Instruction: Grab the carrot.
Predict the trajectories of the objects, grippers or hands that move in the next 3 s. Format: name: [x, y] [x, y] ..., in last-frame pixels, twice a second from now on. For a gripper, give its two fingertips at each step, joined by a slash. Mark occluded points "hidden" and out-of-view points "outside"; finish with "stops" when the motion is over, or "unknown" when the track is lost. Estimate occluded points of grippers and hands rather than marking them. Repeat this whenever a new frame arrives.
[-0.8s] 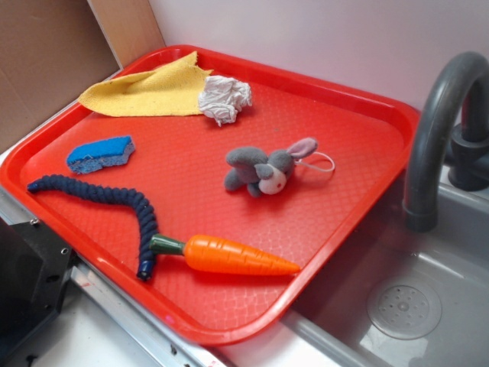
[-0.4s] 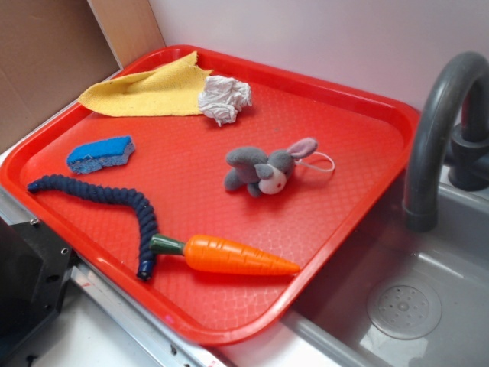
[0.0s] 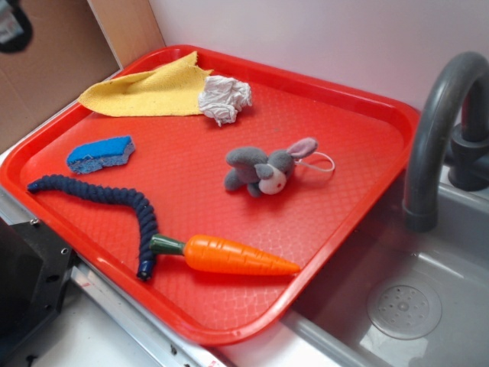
robot's right gripper: [5, 14]/[19, 47] [125, 84]/[112, 136] [181, 171]/[162, 232] [199, 224]/[184, 285] [203, 244]/[185, 301] [201, 246]/[188, 292] [203, 249]/[193, 287]

